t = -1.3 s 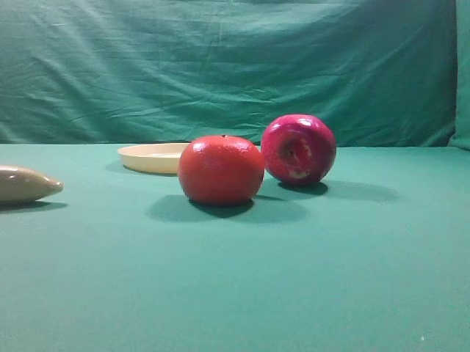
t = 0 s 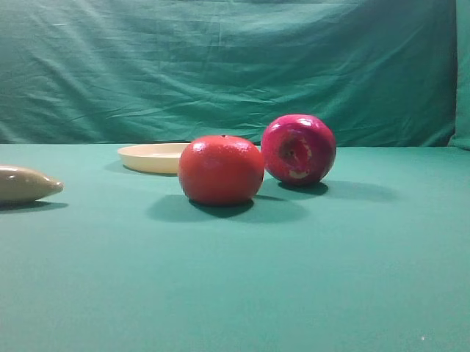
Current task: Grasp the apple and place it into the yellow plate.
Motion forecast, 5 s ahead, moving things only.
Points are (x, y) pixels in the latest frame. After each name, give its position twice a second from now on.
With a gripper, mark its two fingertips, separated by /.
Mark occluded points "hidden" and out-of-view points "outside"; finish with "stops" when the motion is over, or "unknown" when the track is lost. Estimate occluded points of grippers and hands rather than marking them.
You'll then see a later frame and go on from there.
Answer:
dark red apple: (298, 150) (298, 150) (298, 150) (298, 150) (298, 150) (298, 150) (298, 150) (297, 149) (273, 95) (228, 50) (199, 113)
black robot gripper: outside outside outside outside outside outside (269, 111)/(342, 114) (265, 148)/(332, 145) (243, 105)/(305, 103) (198, 43)/(258, 47) (167, 76)/(231, 77)

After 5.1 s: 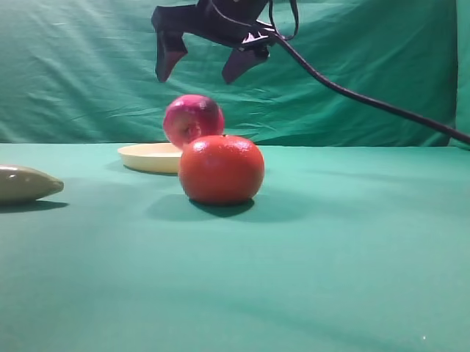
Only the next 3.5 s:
dark red apple: (194, 123) (192, 132) (190, 135) stops

